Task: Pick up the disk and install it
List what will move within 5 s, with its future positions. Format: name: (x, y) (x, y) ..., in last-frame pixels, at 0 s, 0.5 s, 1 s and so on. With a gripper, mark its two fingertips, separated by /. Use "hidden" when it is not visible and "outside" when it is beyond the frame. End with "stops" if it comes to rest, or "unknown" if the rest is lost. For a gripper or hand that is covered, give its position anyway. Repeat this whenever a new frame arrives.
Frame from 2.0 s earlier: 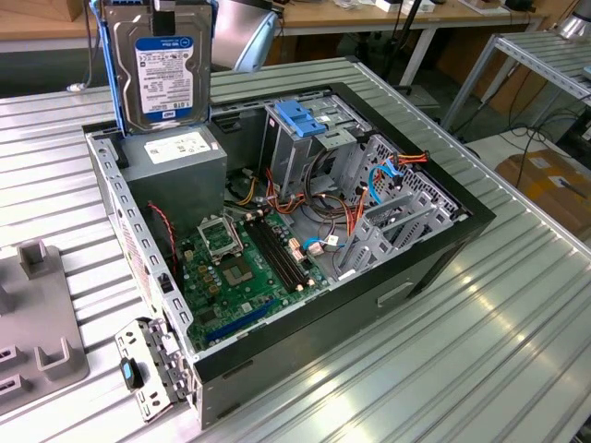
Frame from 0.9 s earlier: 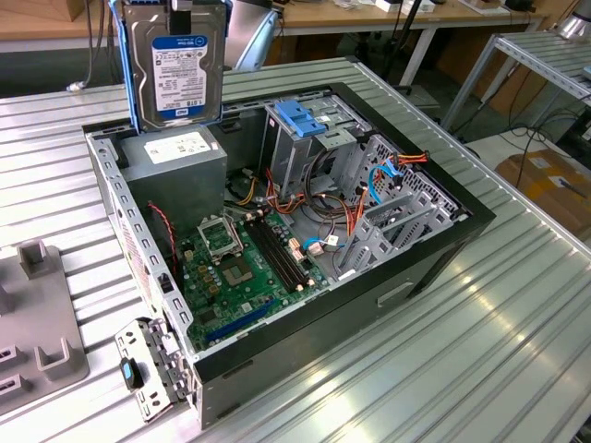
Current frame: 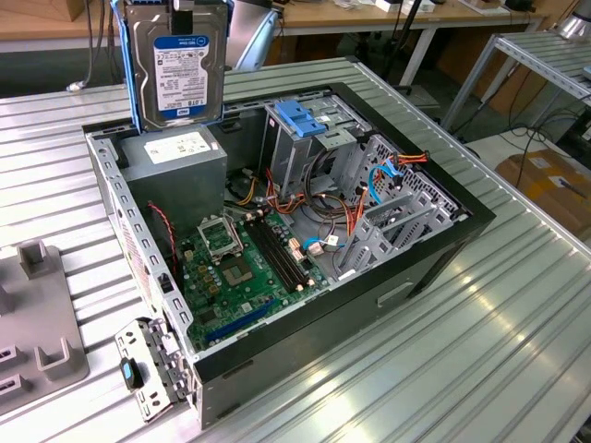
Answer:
hard disk in blue caddy: (176, 65) (188, 64) (203, 63) (218, 61) (232, 60) (240, 60) (246, 59) stops
gripper: (177, 23)/(185, 34) (189, 22)/(197, 34) (202, 21)/(211, 32) (219, 20)/(228, 31) (233, 19)/(242, 30) (245, 18)/(254, 29) (247, 18)/(256, 29) stops

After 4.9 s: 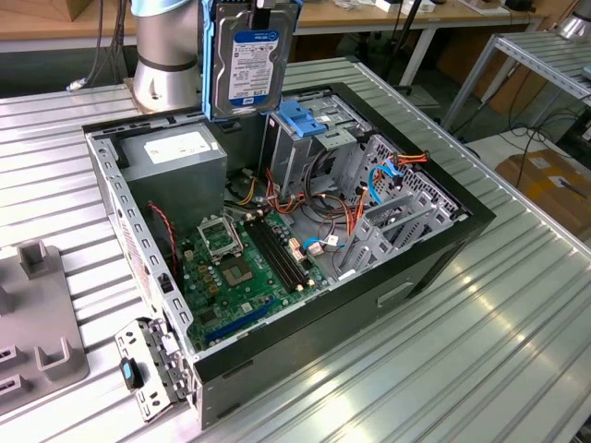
hard disk in blue caddy: (249, 59) (252, 59) (258, 58) (260, 59) (261, 60) (262, 61) (262, 61) (263, 61) (266, 63) (268, 65) (271, 68)
gripper: (250, 18)/(260, 28) (253, 18)/(263, 28) (261, 17)/(271, 28) (261, 17)/(271, 28) (262, 18)/(272, 29) (264, 20)/(274, 30) (264, 20)/(274, 30) (265, 20)/(274, 31) (267, 22)/(277, 33) (271, 26)/(281, 37) (273, 28)/(283, 39)

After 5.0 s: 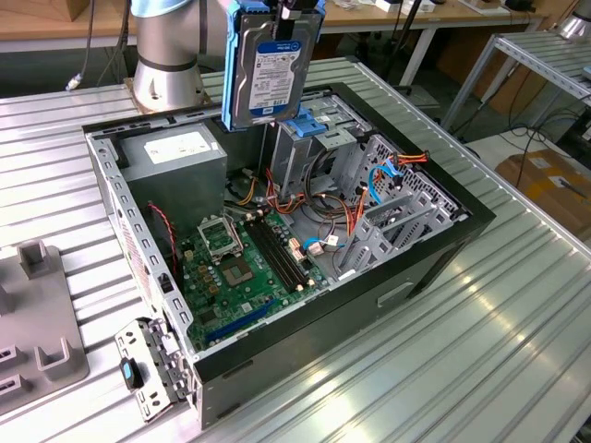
hard disk in blue caddy: (271, 68) (274, 68) (278, 69) (283, 74) (288, 79) (293, 84) (298, 89) (307, 87) (322, 85) (331, 84) (337, 84)
gripper: (273, 28)/(283, 39) (275, 28)/(286, 39) (280, 27)/(290, 38) (282, 29)/(292, 40) (286, 33)/(297, 44) (293, 39)/(304, 51) (303, 48)/(314, 60) (312, 48)/(324, 60) (328, 47)/(340, 58) (341, 46)/(353, 57) (342, 46)/(354, 57)

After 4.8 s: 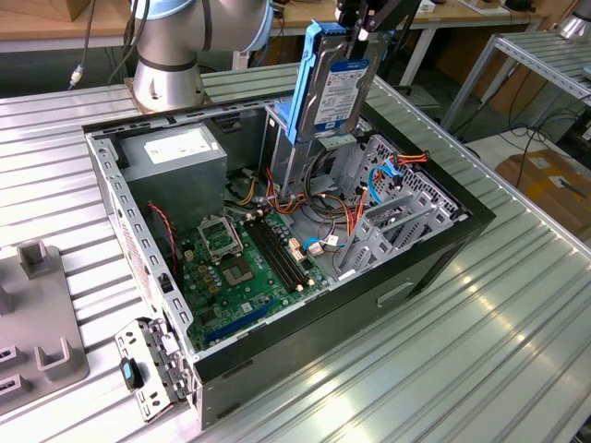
hard disk in blue caddy: (336, 83) (338, 85) (341, 87) (343, 89) (345, 91) (355, 95) (367, 100) (376, 103) (381, 103) (388, 109) (397, 115)
gripper: (342, 46)/(354, 57) (342, 46)/(354, 57) (343, 46)/(355, 57) (346, 49)/(359, 60) (352, 53)/(365, 64) (366, 61)/(379, 73) (378, 62)/(391, 74) (389, 64)/(402, 76) (394, 64)/(408, 76) (402, 69)/(416, 81) (411, 75)/(426, 88)

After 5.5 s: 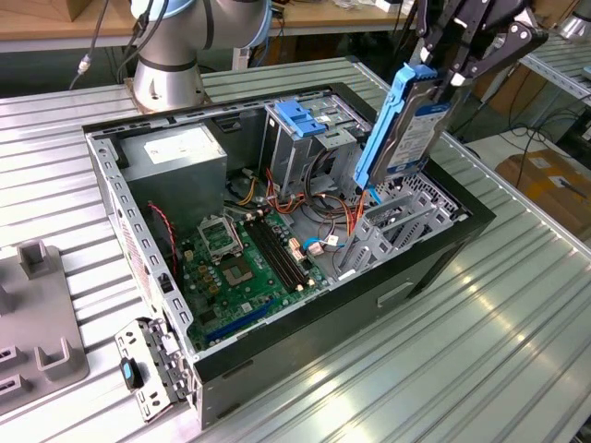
hard disk in blue caddy: (409, 125) (416, 131) (421, 139) (425, 149) (422, 153) (421, 154) (421, 154) (421, 156) stops
gripper: (424, 85)/(439, 98) (433, 92)/(449, 105) (443, 101)/(459, 115) (442, 110)/(458, 124) (439, 115)/(455, 129) (439, 115)/(455, 129) (439, 115)/(455, 129) (438, 117)/(454, 131) stops

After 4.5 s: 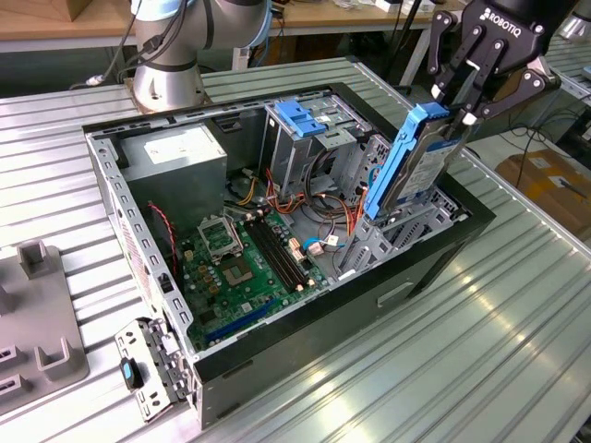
hard disk in blue caddy: (419, 159) (420, 159) (420, 159) (419, 161) (419, 162) (418, 164) (419, 164) (419, 165) (419, 166) (418, 168) (413, 176)
gripper: (436, 120)/(452, 134) (436, 121)/(452, 135) (437, 123)/(452, 136) (436, 124)/(451, 138) (436, 125)/(452, 139) (436, 126)/(452, 140) (436, 128)/(452, 141) (436, 128)/(452, 141) (436, 128)/(452, 141) (435, 130)/(451, 143) (430, 137)/(446, 150)

